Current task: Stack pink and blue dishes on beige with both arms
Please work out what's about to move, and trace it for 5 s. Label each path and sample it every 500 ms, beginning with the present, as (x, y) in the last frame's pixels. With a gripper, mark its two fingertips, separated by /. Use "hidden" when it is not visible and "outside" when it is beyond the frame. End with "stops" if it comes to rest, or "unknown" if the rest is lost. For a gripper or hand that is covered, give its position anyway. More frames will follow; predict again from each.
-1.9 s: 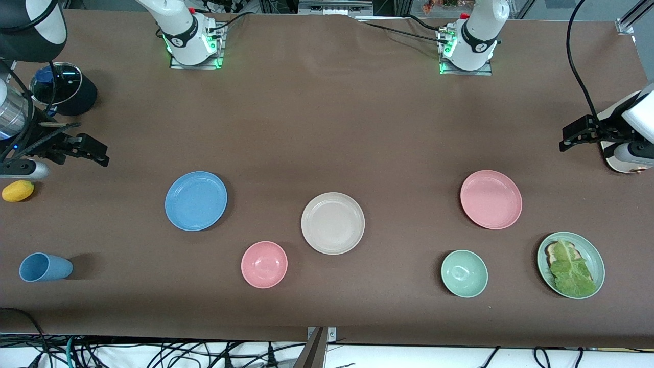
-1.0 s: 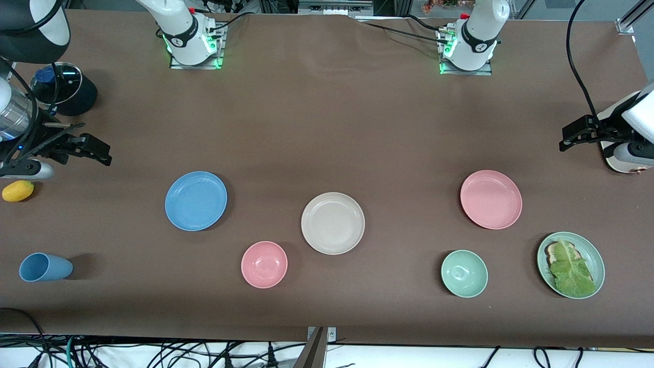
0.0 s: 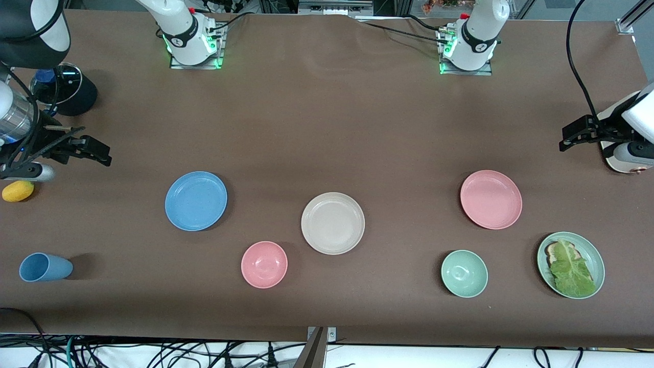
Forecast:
pink plate: (491, 199) (491, 199) (491, 199) (491, 199) (491, 199) (491, 199) (491, 199) (491, 199) (483, 199) (455, 201) (404, 209)
robot's left gripper: (562, 147)/(603, 153) (562, 147)/(603, 153) (562, 147)/(603, 153) (563, 145)/(604, 151) (553, 163)/(588, 165) (529, 191)/(559, 193) (510, 198)/(537, 200) (507, 200)/(523, 201) (515, 199)/(518, 200) (489, 194)/(491, 194) (431, 190)/(433, 190)
robot's right gripper: (69, 161)/(108, 163) (71, 160)/(109, 163) (70, 161)/(108, 163) (71, 161)/(109, 163) (77, 160)/(115, 162) (75, 165)/(114, 167) (104, 183)/(139, 183) (108, 188)/(142, 188) (120, 198)/(151, 198) (148, 198)/(175, 198) (158, 195)/(179, 196)

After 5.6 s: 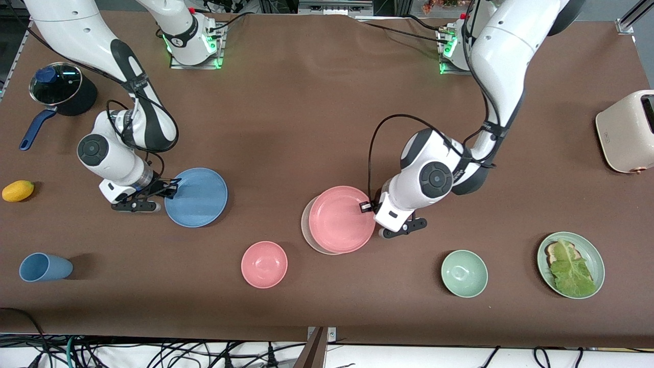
blue plate: (195, 197) (194, 198) (199, 198) (240, 199) (301, 203) (331, 211) (336, 217) (334, 221) stops
robot's left gripper: (369, 207)/(371, 206) (365, 213)/(369, 212) (373, 222)/(394, 215) (415, 221)/(443, 212) (473, 219)/(502, 214) (510, 210)/(541, 207) (537, 181)/(575, 179) (555, 153)/(597, 151) stops
robot's right gripper: (167, 197)/(171, 197) (162, 196)/(163, 196) (160, 198)/(162, 198) (206, 195)/(207, 195) (275, 195)/(276, 195) (306, 199)/(307, 200) (307, 207)/(309, 207) (303, 207)/(314, 210) (277, 208)/(304, 215) (206, 206)/(238, 211) (144, 176)/(180, 180)

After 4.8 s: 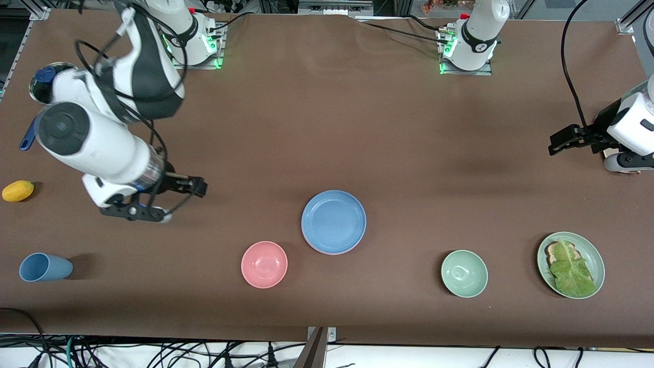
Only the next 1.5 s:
robot's right gripper: (167, 190)/(201, 195) (117, 159)/(153, 163) (81, 137)/(119, 139) (74, 125)/(112, 128)

